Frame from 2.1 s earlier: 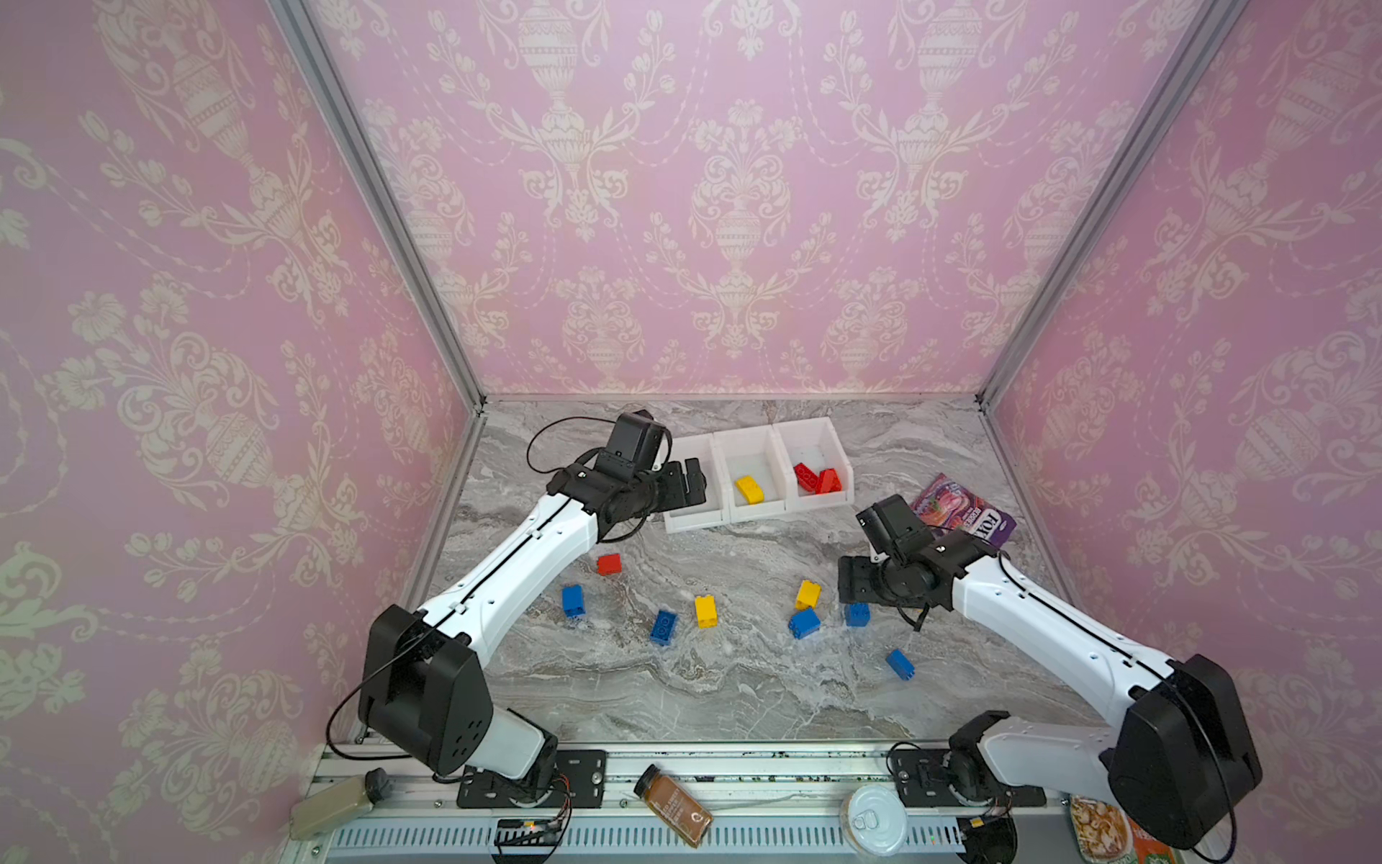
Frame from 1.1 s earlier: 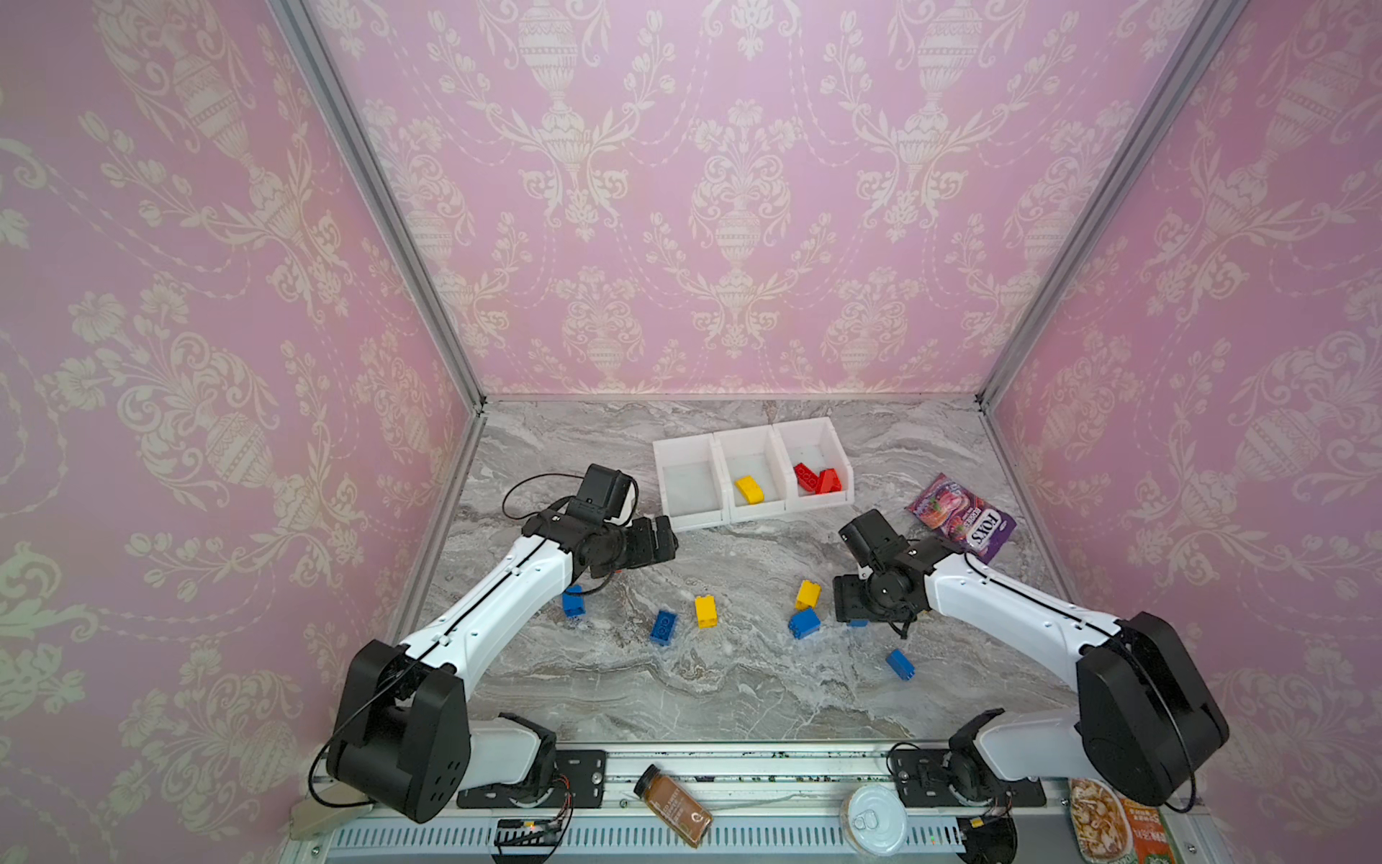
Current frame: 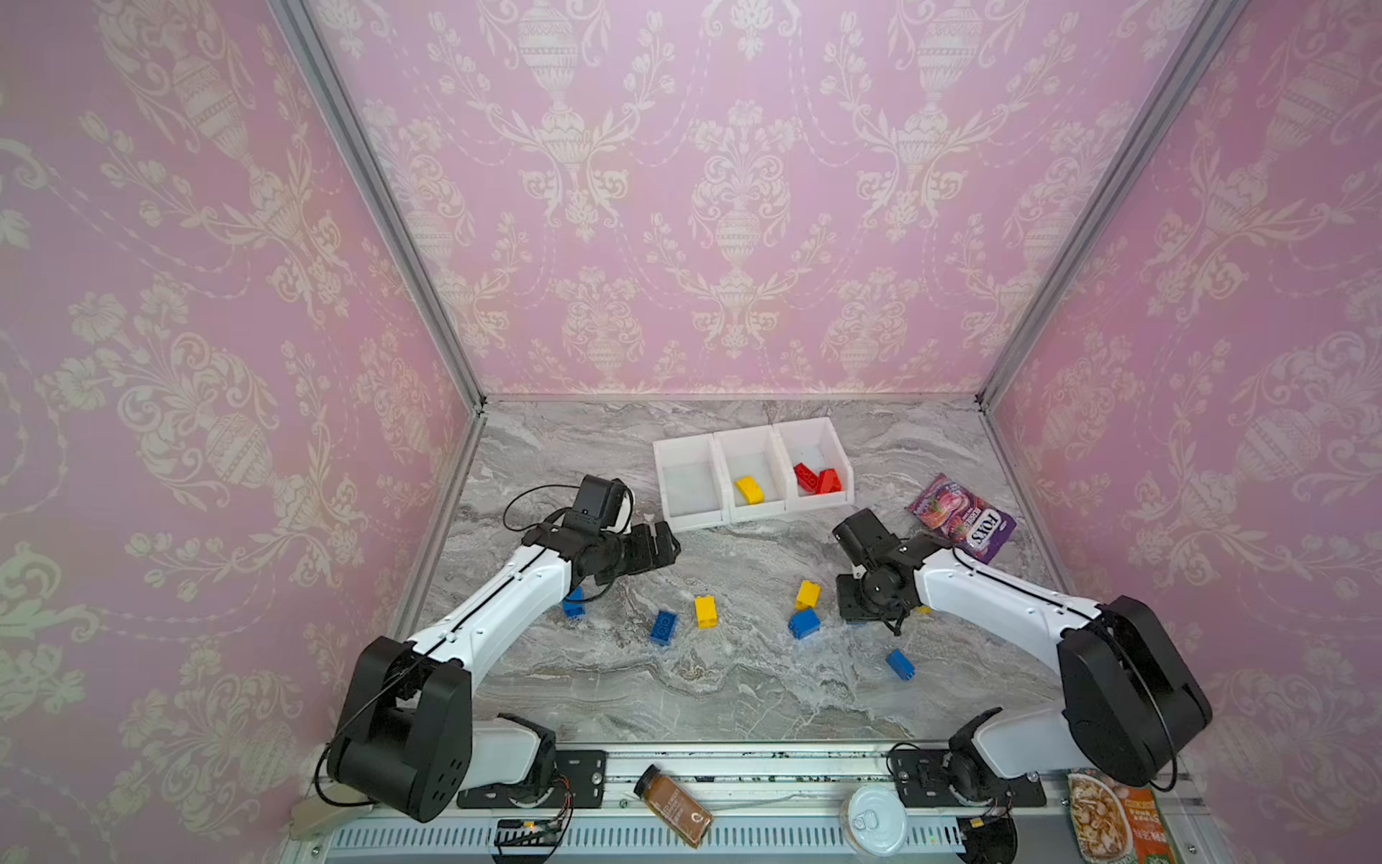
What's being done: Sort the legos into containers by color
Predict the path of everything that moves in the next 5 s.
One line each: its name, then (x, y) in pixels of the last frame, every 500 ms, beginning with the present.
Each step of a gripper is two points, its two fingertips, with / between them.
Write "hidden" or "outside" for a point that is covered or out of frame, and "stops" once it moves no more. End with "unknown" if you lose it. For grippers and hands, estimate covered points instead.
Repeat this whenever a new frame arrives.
small blue lego brick: (857, 613) (782, 538) (697, 495) hidden hidden (693, 501) stops
robot's right gripper: (846, 609)/(865, 608) (786, 532)/(803, 530) (682, 483)/(697, 479) (677, 491)/(691, 487) (684, 494)/(705, 489) (681, 493)/(706, 486) (687, 478)/(726, 467) (733, 523)/(779, 515) (775, 564)/(820, 560) (793, 589)/(835, 589) (788, 593)/(825, 597)

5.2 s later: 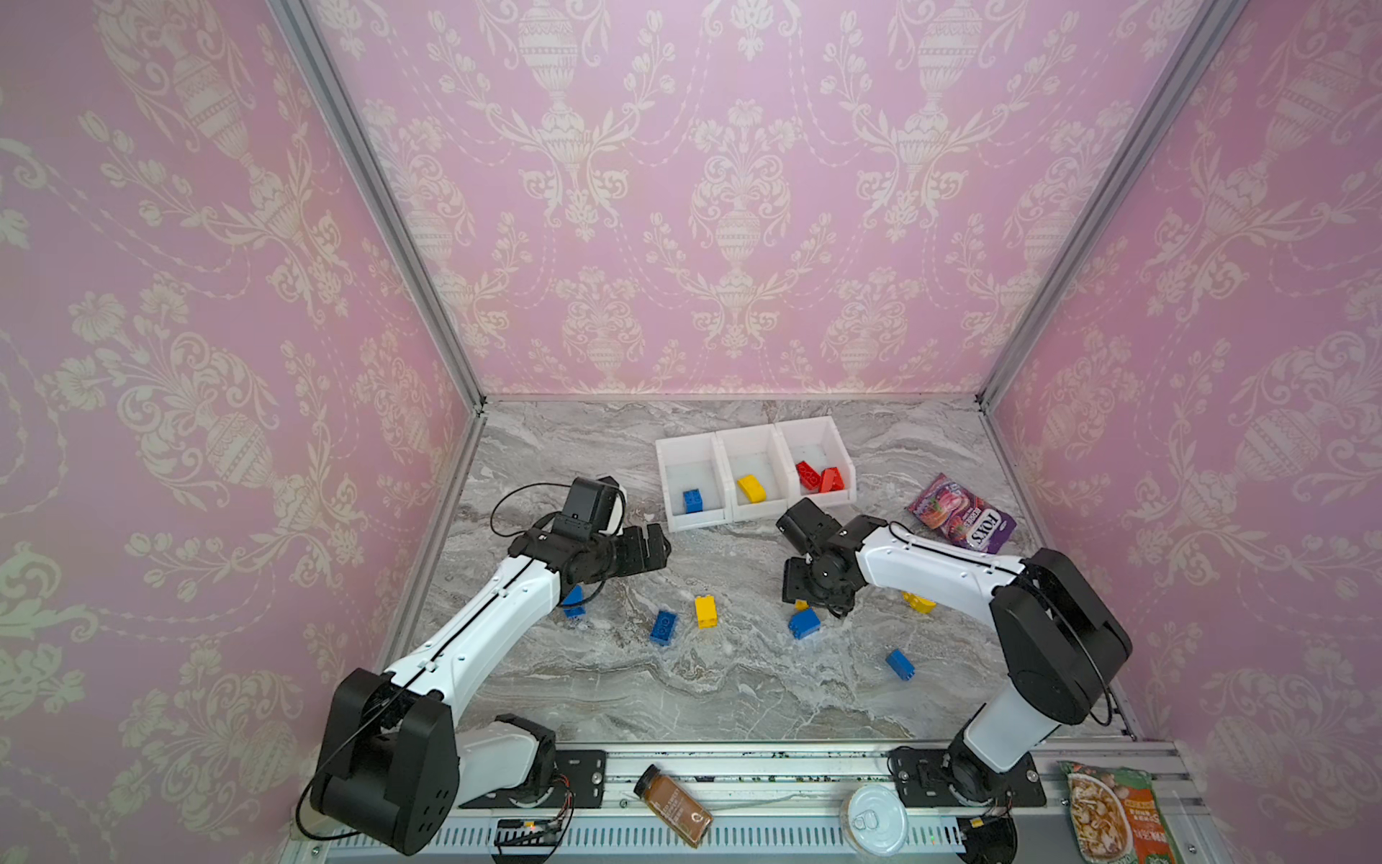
small yellow lego brick: (808, 594) hidden hidden hidden hidden hidden hidden hidden (758, 460) stops
robot's right gripper: (789, 594)/(825, 600) (794, 598)/(820, 602) (801, 597)/(819, 599) (787, 553)/(806, 553) (753, 483)/(770, 480) (751, 467)/(767, 466) (745, 470)/(770, 468) (743, 470)/(775, 467) (749, 507)/(792, 499) (769, 574)/(814, 559) (785, 622)/(828, 601)

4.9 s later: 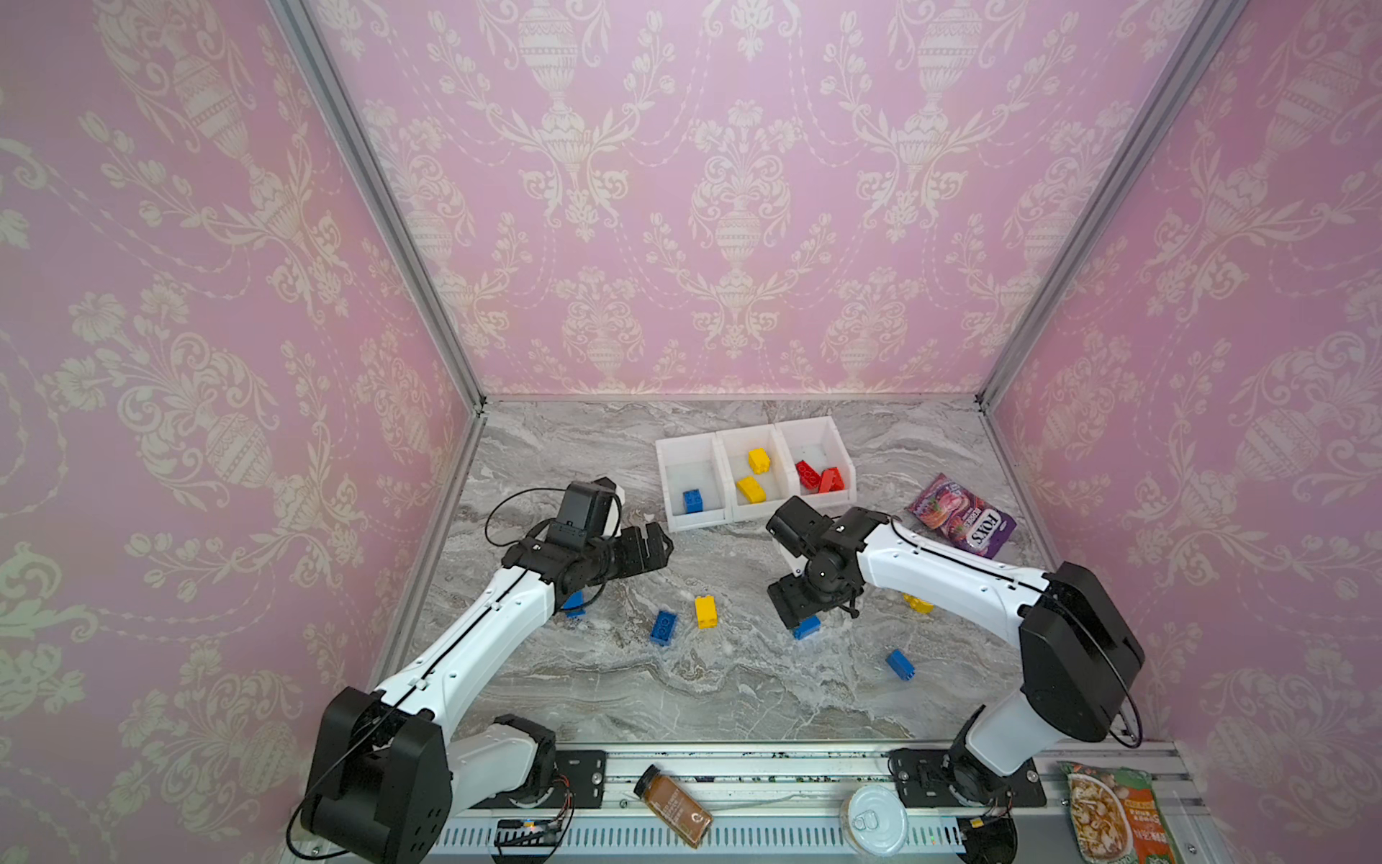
square blue lego brick: (803, 622) (804, 622) (805, 622) (805, 622) hidden hidden hidden (676, 469) stops
robot's left gripper: (623, 560)/(671, 546) (623, 560)/(671, 546) (623, 560)/(671, 546) (623, 561)/(671, 548) (623, 564)/(671, 550) (623, 563)/(671, 549) (622, 561)/(670, 548) (622, 562)/(670, 548) (621, 566)/(669, 552) (612, 562)/(664, 551) (598, 566)/(649, 563)
robot's right gripper: (782, 616)/(826, 595) (787, 626)/(822, 606) (791, 623)/(813, 611) (792, 624)/(813, 612) (739, 560)/(761, 550) (683, 497)/(704, 487) (678, 466)/(699, 458) (674, 466)/(701, 456) (675, 472)/(709, 460) (687, 494)/(728, 480) (720, 544)/(763, 530)

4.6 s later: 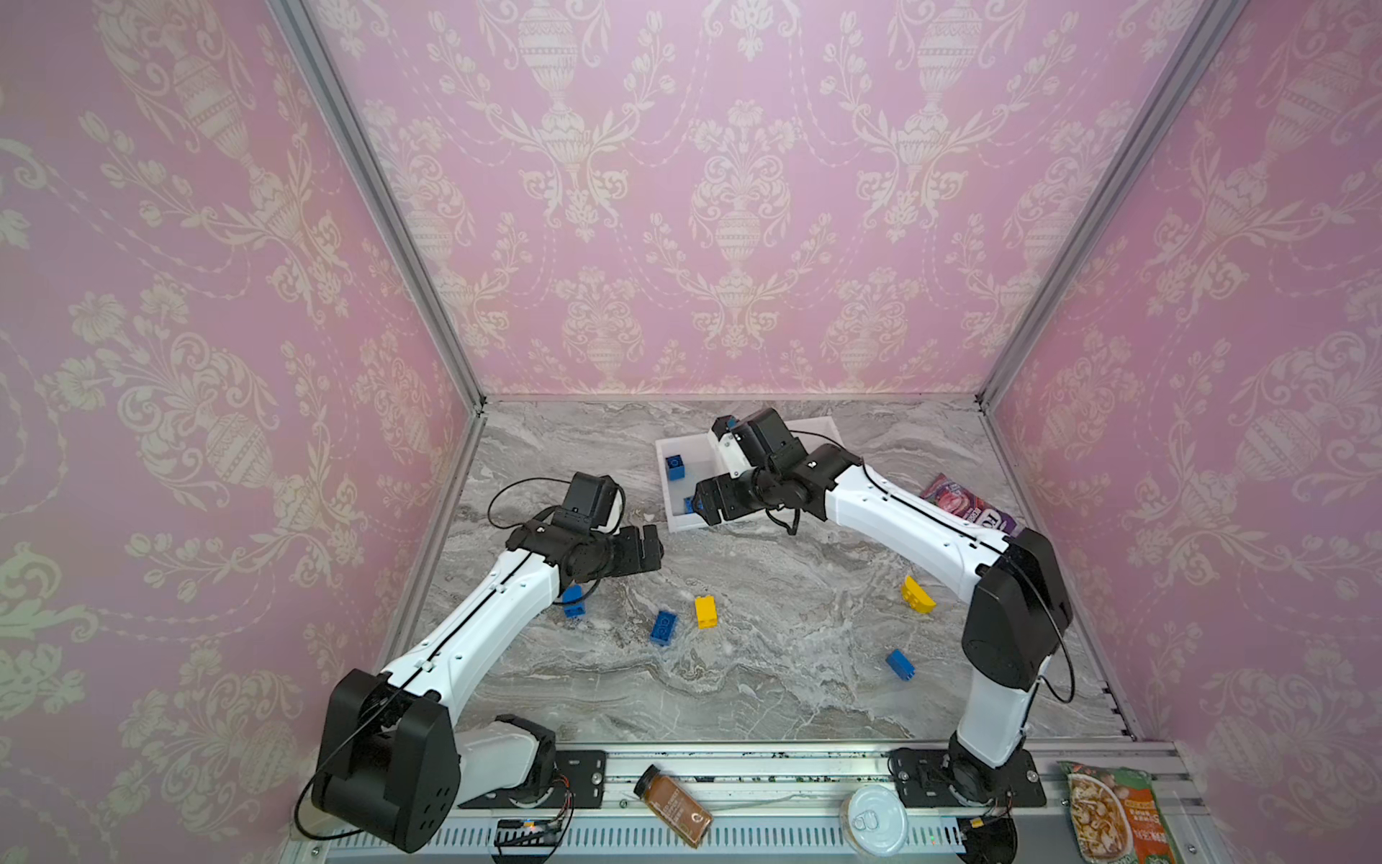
red lego brick: hidden (609, 564) (609, 564) (609, 564) (609, 564) (609, 564) (609, 564) (621, 550) (628, 542) hidden hidden
robot's left gripper: (610, 561)/(661, 552) (596, 566)/(647, 564) (590, 559)/(641, 558) (587, 566)/(633, 564) (588, 557)/(628, 553) (591, 560)/(626, 556) (596, 563)/(623, 559) (599, 562)/(622, 558) (649, 502)/(673, 501) (731, 460)/(754, 460) (785, 454)/(806, 456)
robot's right gripper: (693, 505)/(735, 491) (729, 557)/(772, 543) (757, 592)/(802, 580) (769, 598)/(815, 588) (771, 602)/(817, 592) (772, 601)/(818, 592) (772, 602)/(819, 593) (774, 603)/(820, 595) (786, 615)/(833, 610) (790, 604)/(837, 601) (794, 607)/(842, 607)

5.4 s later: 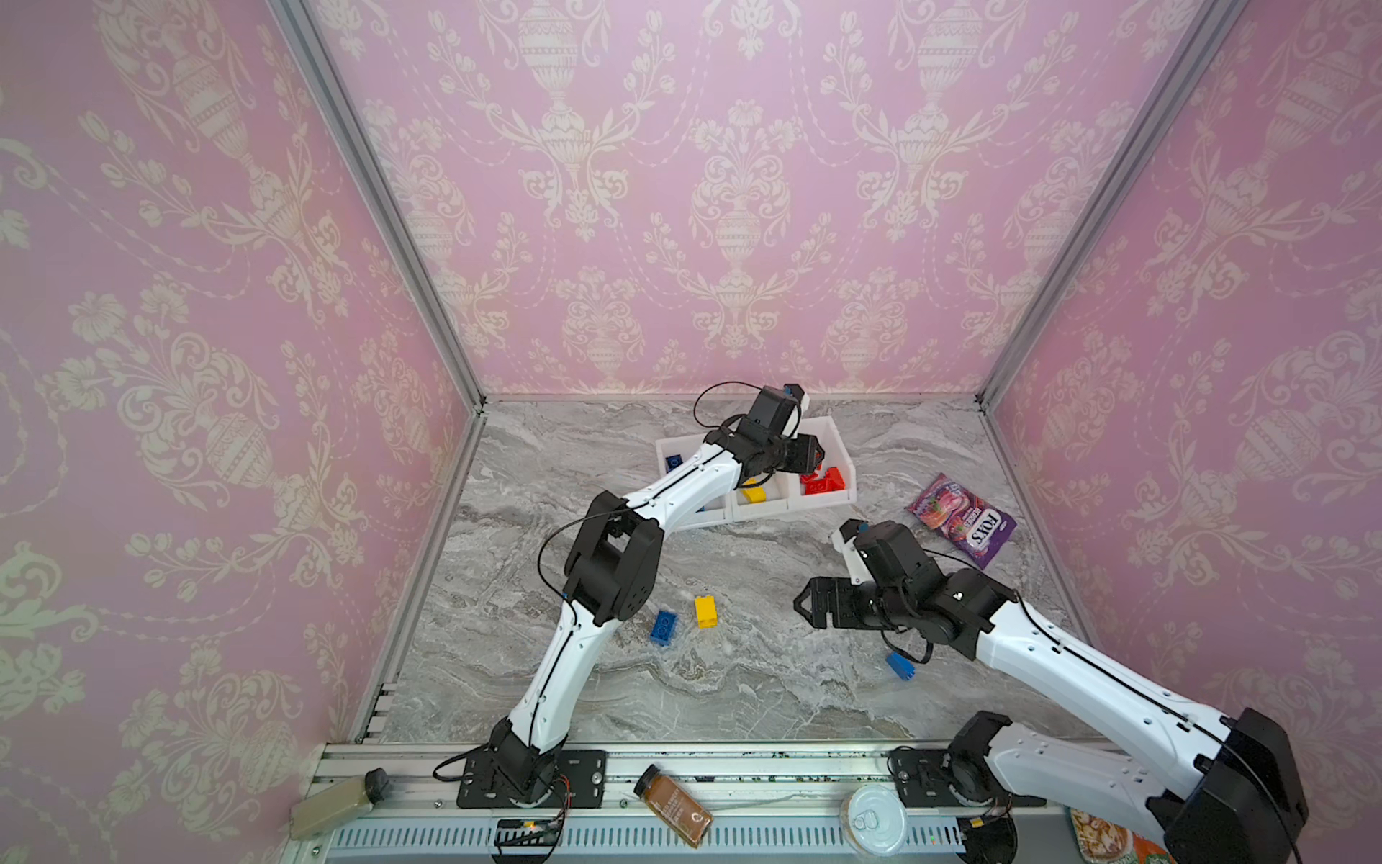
long yellow lego brick: hidden hidden hidden hidden (918, 594) (918, 594) (918, 594) (916, 599) (914, 602) (910, 596) (878, 564)
robot's left gripper: (802, 452)/(821, 454) (810, 440)/(831, 443) (802, 443)/(832, 448) (783, 459)/(819, 464) (743, 471)/(786, 474) (728, 483)/(775, 487) (723, 484)/(769, 487) (719, 489)/(765, 493) (713, 490)/(759, 493) (703, 492)/(750, 495) (683, 499)/(730, 500)
robot's right gripper: (795, 605)/(842, 606) (796, 604)/(843, 606) (797, 601)/(844, 604) (828, 582)/(884, 587) (886, 562)/(944, 583) (887, 568)/(943, 586) (883, 578)/(935, 589) (881, 591)/(924, 599) (896, 595)/(924, 599) (904, 597)/(918, 599) (875, 565)/(889, 566)

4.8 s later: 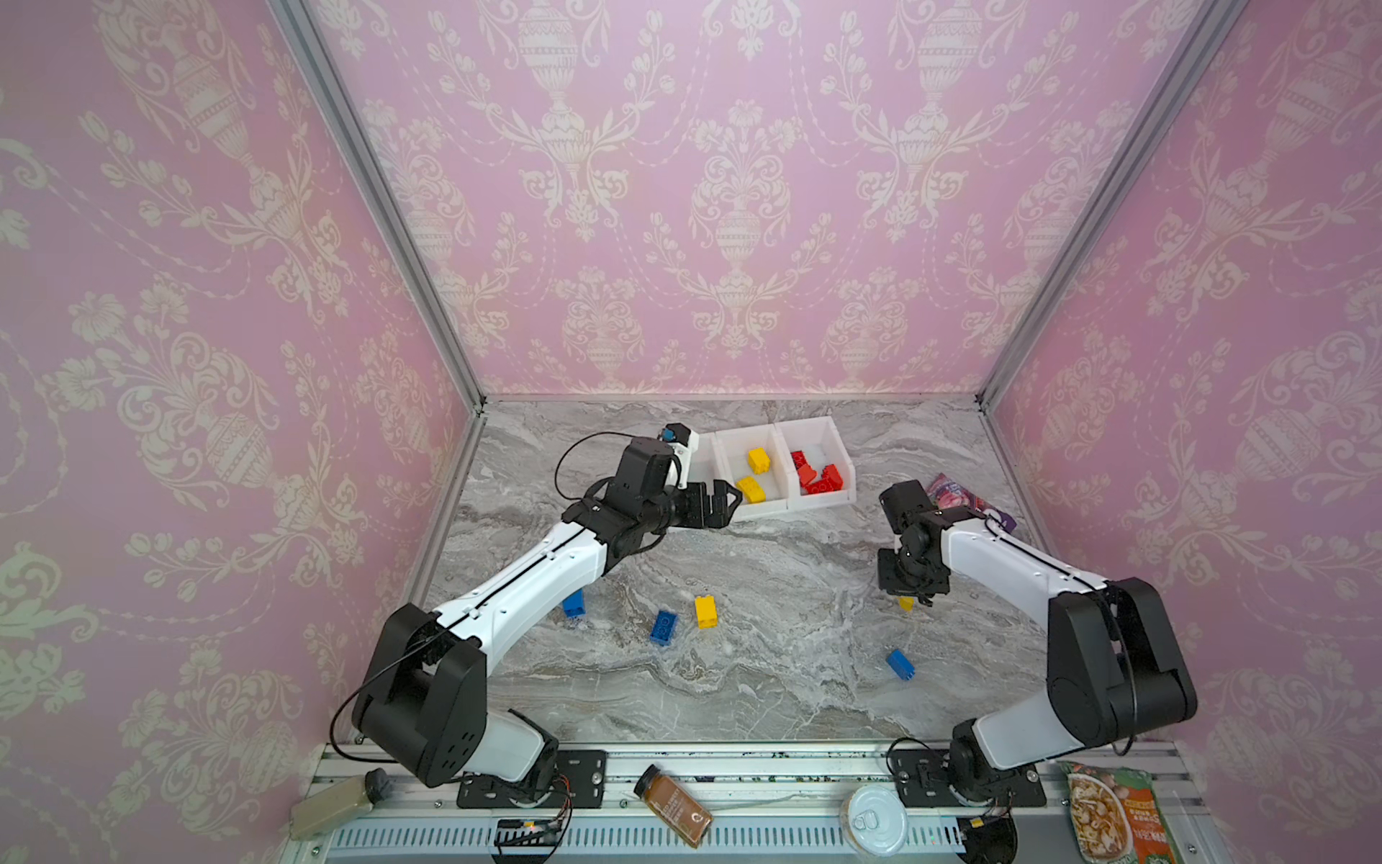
long yellow lego brick: (907, 592) (836, 523) (760, 460) hidden (739, 462) stops
robot's left gripper: (693, 495)/(740, 497) (667, 512)/(714, 511) (655, 521)/(703, 519) stops
robot's right gripper: (894, 588)/(908, 589) (824, 514)/(837, 514) (758, 464)/(769, 463) (746, 462)/(760, 461) (745, 467)/(765, 466) (753, 480)/(784, 477) (796, 543)/(843, 538) (856, 631)/(914, 630) (863, 652)/(919, 664) (848, 653)/(895, 665) (862, 655)/(890, 658)

